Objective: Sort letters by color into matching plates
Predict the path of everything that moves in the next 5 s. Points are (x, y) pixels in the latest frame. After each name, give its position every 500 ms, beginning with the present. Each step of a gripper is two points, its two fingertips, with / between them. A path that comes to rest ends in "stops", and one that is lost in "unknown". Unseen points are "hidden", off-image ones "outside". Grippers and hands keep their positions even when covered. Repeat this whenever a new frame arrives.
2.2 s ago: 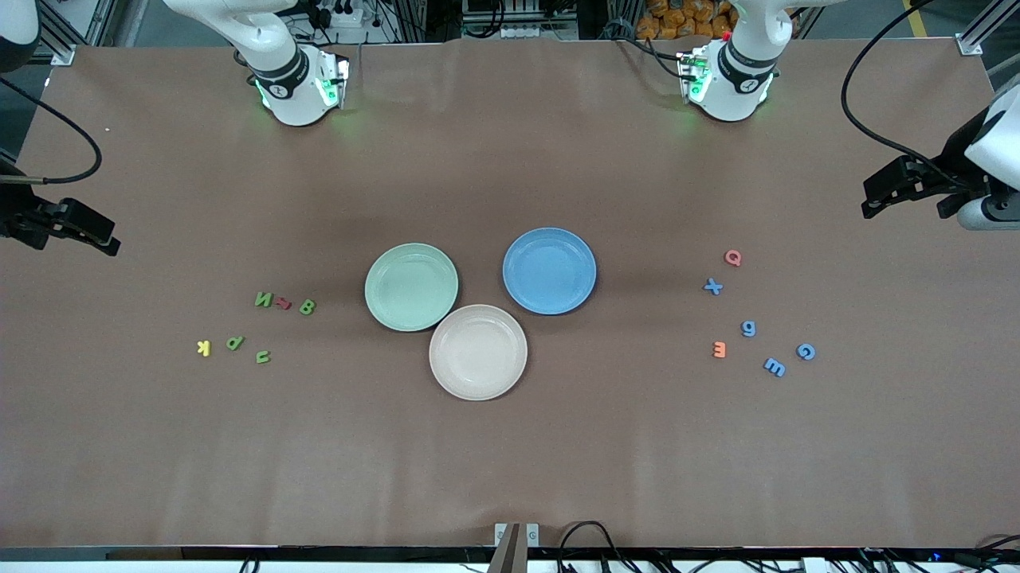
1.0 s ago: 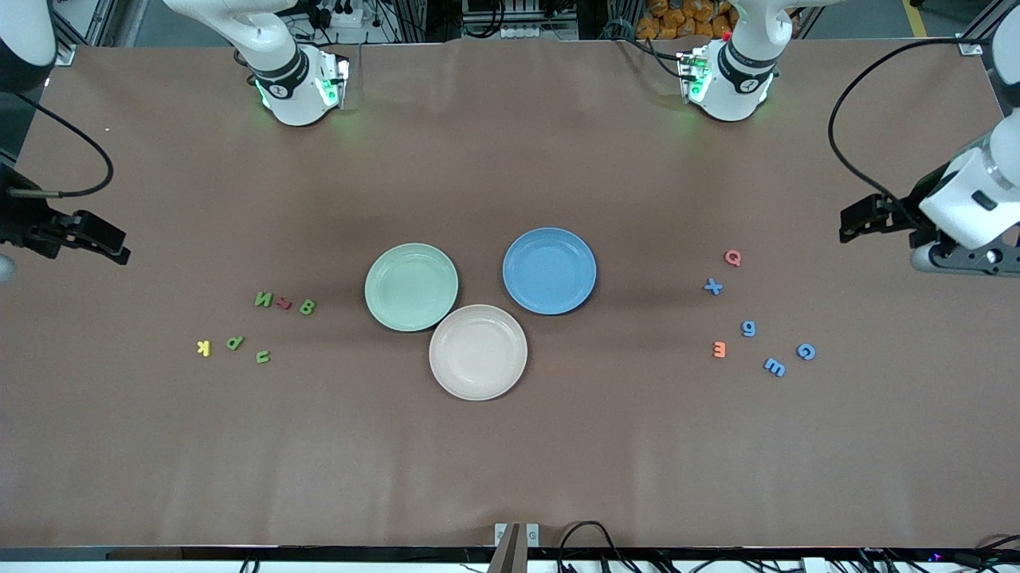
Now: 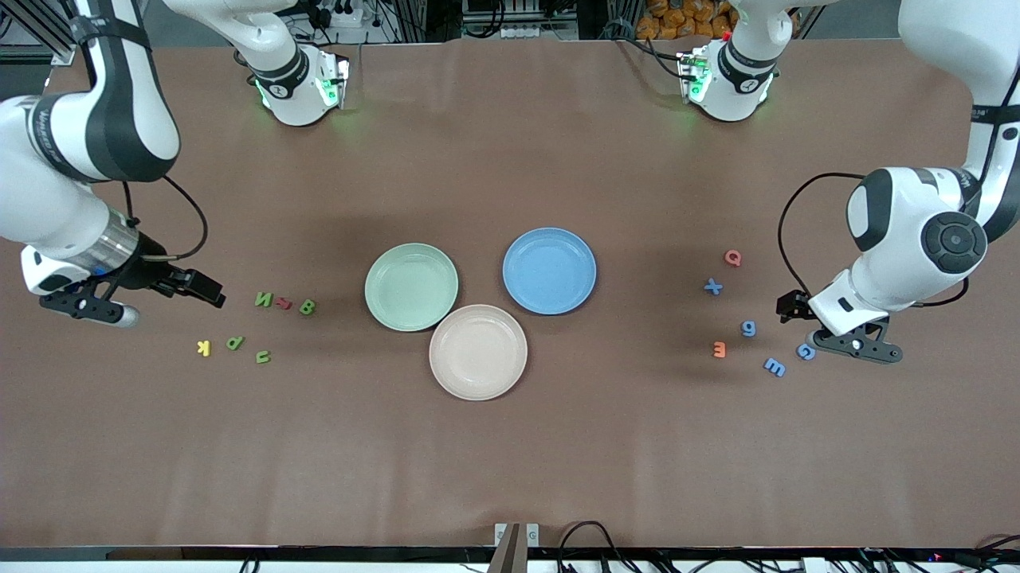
robot's left gripper: (784, 320)/(834, 330) (777, 328)/(824, 342) (765, 340)/(808, 356) (771, 342)/(813, 356) (765, 339)/(807, 352) (778, 343)/(818, 358) (784, 343)/(820, 356) stops
robot's right gripper: (175, 293)/(220, 302) (217, 294)/(251, 318) (260, 307)/(282, 339) (278, 311)/(298, 342) (284, 301)/(304, 331) (295, 298)/(316, 327) (298, 298)/(319, 326) (302, 300)/(319, 323) (304, 298)/(320, 319) stops

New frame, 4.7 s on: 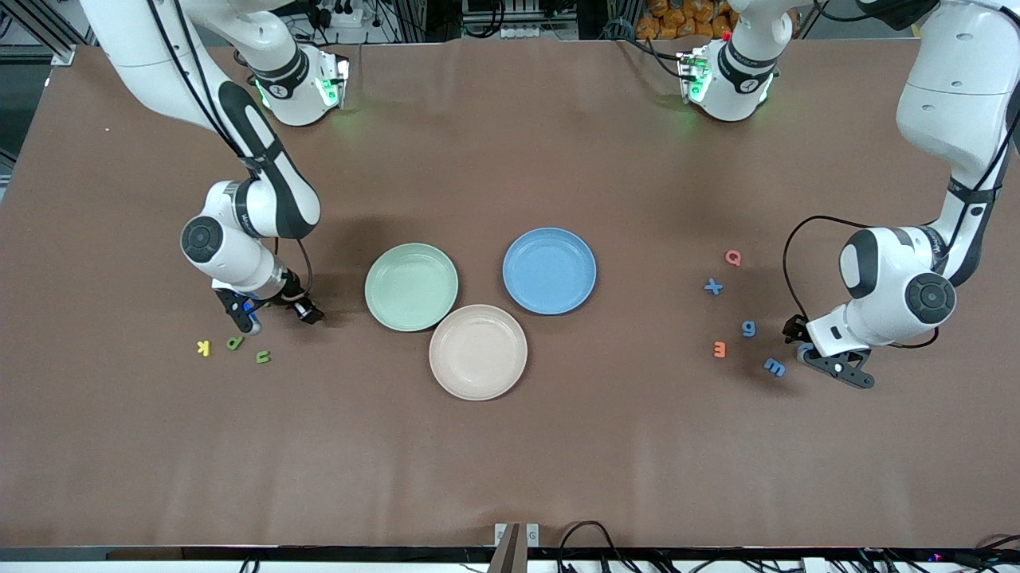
green letter B: hidden hidden (308, 306) hidden hidden hidden hidden hidden (403, 277) stops
robot's left gripper: (789, 341)/(821, 354) (791, 341)/(820, 353) (797, 345)/(816, 354) (800, 349)/(816, 356) (799, 350)/(815, 357) (799, 355)/(815, 362) (777, 355)/(793, 361) (760, 345)/(776, 351) (726, 332)/(743, 335) (691, 311)/(708, 313) (663, 297)/(680, 298)
robot's right gripper: (305, 297)/(319, 316) (305, 301)/(315, 315) (304, 304)/(311, 313) (304, 304)/(310, 313) (302, 302)/(311, 308) (302, 302)/(313, 304) (326, 296)/(338, 295) (370, 280)/(382, 277) (384, 272)/(399, 268) (341, 287)/(381, 278) (290, 301)/(333, 293)

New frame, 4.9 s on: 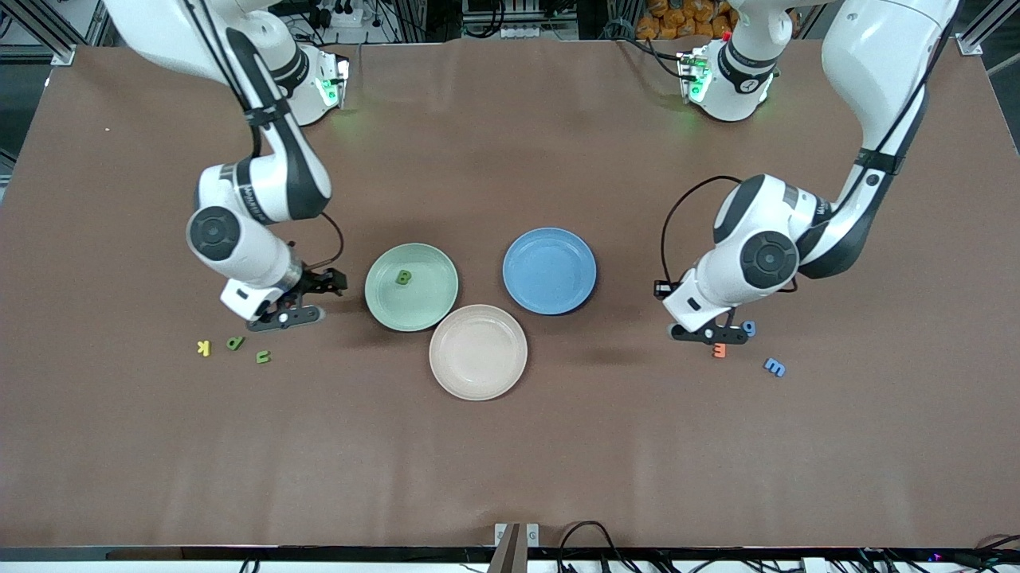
robot's left gripper: (667, 298)/(684, 299) (634, 282)/(651, 282) (608, 268)/(625, 267) (580, 262)/(596, 260) (569, 264)/(585, 261) (557, 262)/(572, 259) (554, 263)/(569, 259) (545, 265)/(578, 258) (547, 279)/(587, 269) (610, 300)/(654, 292) (680, 313)/(728, 307)
robot's right gripper: (296, 299)/(339, 291) (242, 318)/(286, 311) (224, 349)/(267, 336) (239, 361)/(280, 346) (238, 362)/(279, 346) (241, 364)/(275, 350) (249, 363)/(272, 354) (254, 363)/(267, 357) (253, 361)/(266, 356) (253, 349)/(265, 345) (282, 337)/(295, 335)

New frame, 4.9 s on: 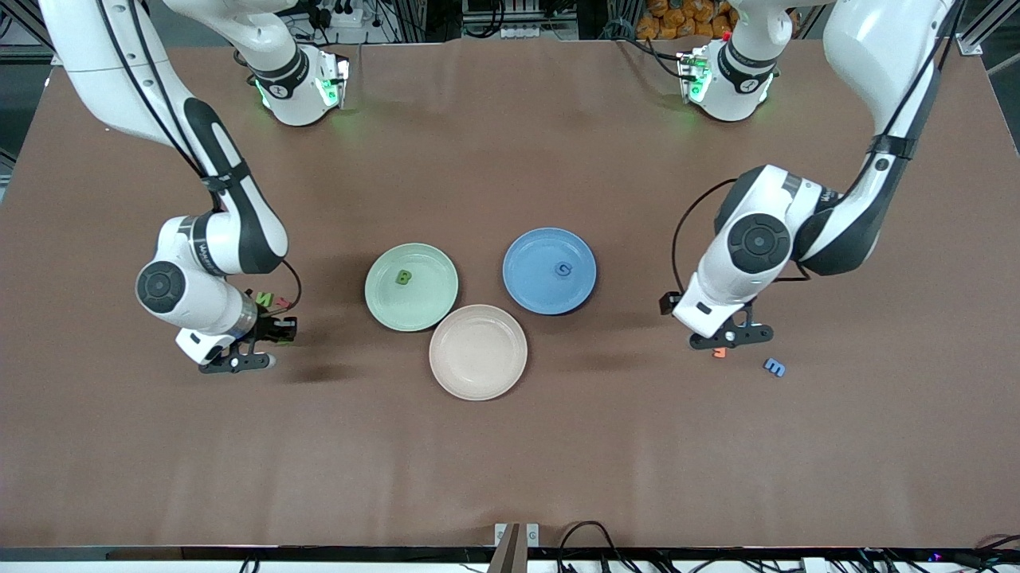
robot's left gripper: (675, 312)/(722, 306) (734, 322)/(783, 317) (768, 324)/(818, 320) (787, 323)/(839, 321) (811, 321)/(861, 320) (795, 339)/(843, 347) (781, 341)/(825, 354) (763, 339)/(805, 357) (766, 344)/(805, 365) (765, 353)/(795, 369) (763, 358)/(790, 373)
robot's right gripper: (278, 338)/(291, 337) (322, 321)/(334, 321) (376, 302)/(388, 302) (404, 284)/(418, 285) (378, 284)/(418, 287) (307, 305)/(347, 314) (254, 311)/(287, 334) (209, 319)/(235, 348) (210, 333)/(234, 361) stops

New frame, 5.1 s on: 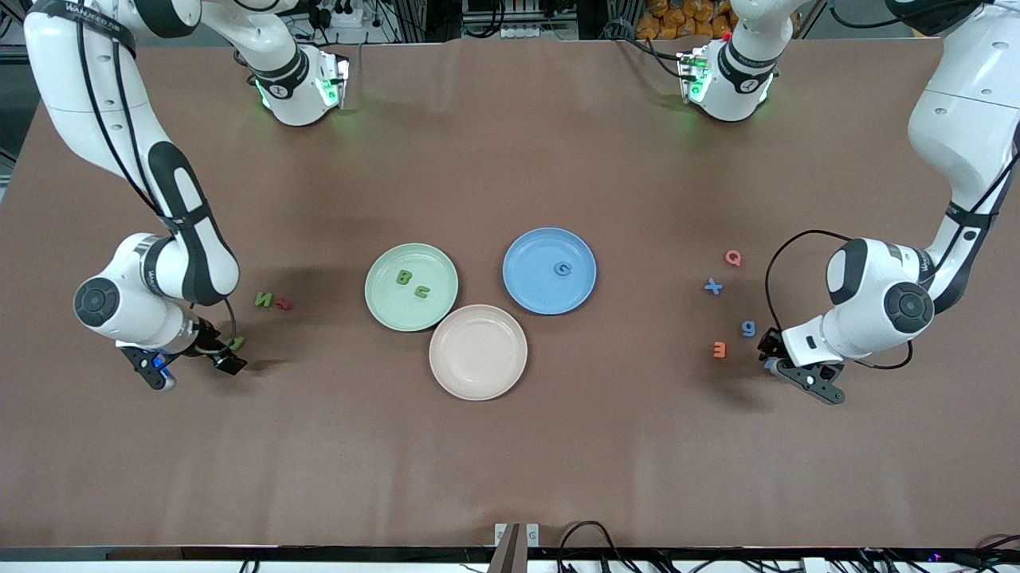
robot's left gripper: (763, 358)/(789, 373) (763, 358)/(788, 372) (763, 359)/(785, 372) (766, 362)/(782, 371) (766, 363)/(783, 372) (766, 369)/(783, 378) (753, 367)/(771, 376) (736, 359)/(754, 367) (730, 348)/(749, 354) (716, 328)/(736, 333) (693, 315)/(713, 318)
robot's right gripper: (217, 337)/(242, 365) (223, 340)/(243, 359) (225, 342)/(241, 356) (226, 341)/(241, 354) (228, 341)/(239, 350) (229, 341)/(238, 347) (244, 340)/(255, 339) (261, 331)/(273, 328) (318, 315)/(330, 313) (367, 299)/(379, 298) (394, 285)/(407, 286)

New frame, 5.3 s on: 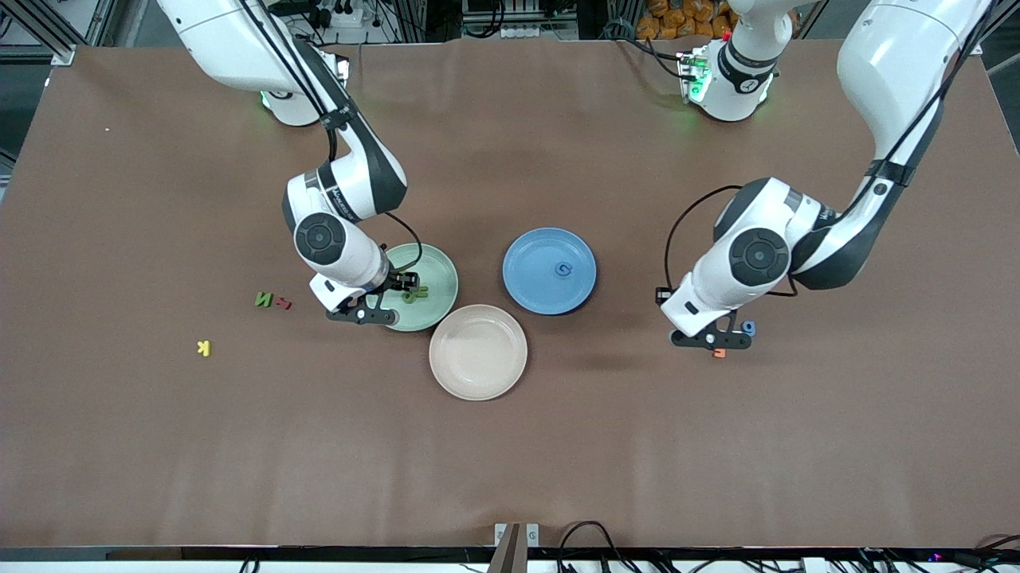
robot's left gripper: (671, 306)/(691, 307) (628, 289)/(647, 287) (597, 285)/(615, 280) (564, 279)/(581, 273) (546, 277)/(562, 271) (540, 284)/(573, 270) (560, 302)/(600, 290) (619, 315)/(664, 312) (665, 316)/(711, 317) (702, 319)/(747, 320) (711, 321)/(755, 320)
robot's right gripper: (380, 287)/(410, 289) (348, 295)/(390, 295) (285, 312)/(328, 311) (222, 309)/(264, 307) (215, 301)/(256, 299) (218, 299)/(258, 297) (225, 296)/(264, 296) (229, 298)/(267, 298) stops

